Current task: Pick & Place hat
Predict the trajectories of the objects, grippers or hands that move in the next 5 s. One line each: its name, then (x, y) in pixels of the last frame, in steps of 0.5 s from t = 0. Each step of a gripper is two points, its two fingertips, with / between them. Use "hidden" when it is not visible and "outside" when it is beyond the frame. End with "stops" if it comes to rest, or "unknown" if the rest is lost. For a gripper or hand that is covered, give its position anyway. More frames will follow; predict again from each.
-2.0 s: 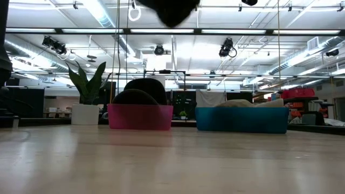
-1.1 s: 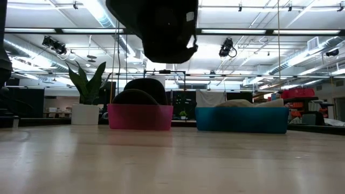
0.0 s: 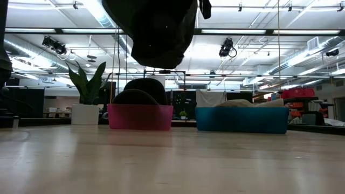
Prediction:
black cap with white tag: (154, 27) (167, 12) (170, 2) (171, 5) (141, 29) (138, 51) (143, 67) (145, 80) (145, 94) (143, 97) (143, 101)
robot's left gripper: outside outside outside outside (135, 4)/(135, 3) (142, 19)/(142, 19) (154, 41)/(154, 41) (159, 46)/(159, 46) (155, 73)/(155, 74) (151, 79)/(151, 79) (151, 89)/(151, 89)

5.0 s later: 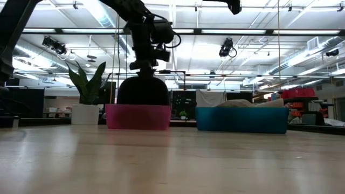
black cap with white tag: (143, 101) (149, 101) (154, 103) (145, 105) (142, 106) (140, 110) stops
pink plastic bin: (138, 117) (142, 117) (151, 117) (142, 117) (140, 117) stops
robot's left gripper: (151, 89)/(151, 89) (158, 86)/(158, 86) (160, 96)/(160, 96) (154, 107)/(153, 109) (151, 100)/(147, 105) (149, 78)/(145, 80) (153, 49)/(153, 50) (171, 16)/(171, 16) (183, 28)/(183, 28) (150, 3)/(150, 3) outside
robot's right gripper: outside outside/(204, 1) outside/(204, 2) outside/(204, 2) outside/(204, 2) outside/(204, 2) outside/(204, 2) outside/(210, 11) (219, 11)/(223, 24) stops

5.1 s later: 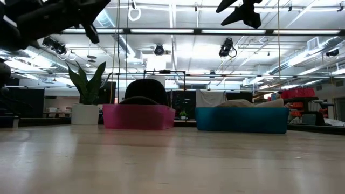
robot's left gripper: outside (100, 6)/(100, 5) outside outside (95, 51)/(95, 51) stops
robot's right gripper: (218, 13)/(222, 24) (218, 12)/(222, 24) (218, 12)/(222, 24) (218, 12)/(223, 24) (219, 13)/(224, 25) (232, 26)/(232, 27) (223, 26)/(223, 26) (261, 4)/(261, 4) outside outside (287, 11)/(287, 11)

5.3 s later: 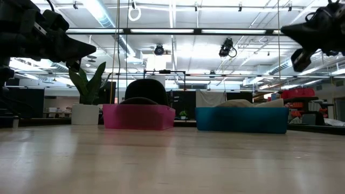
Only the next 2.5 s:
robot's right gripper: (282, 29)/(282, 29) (279, 48)/(278, 49) stops

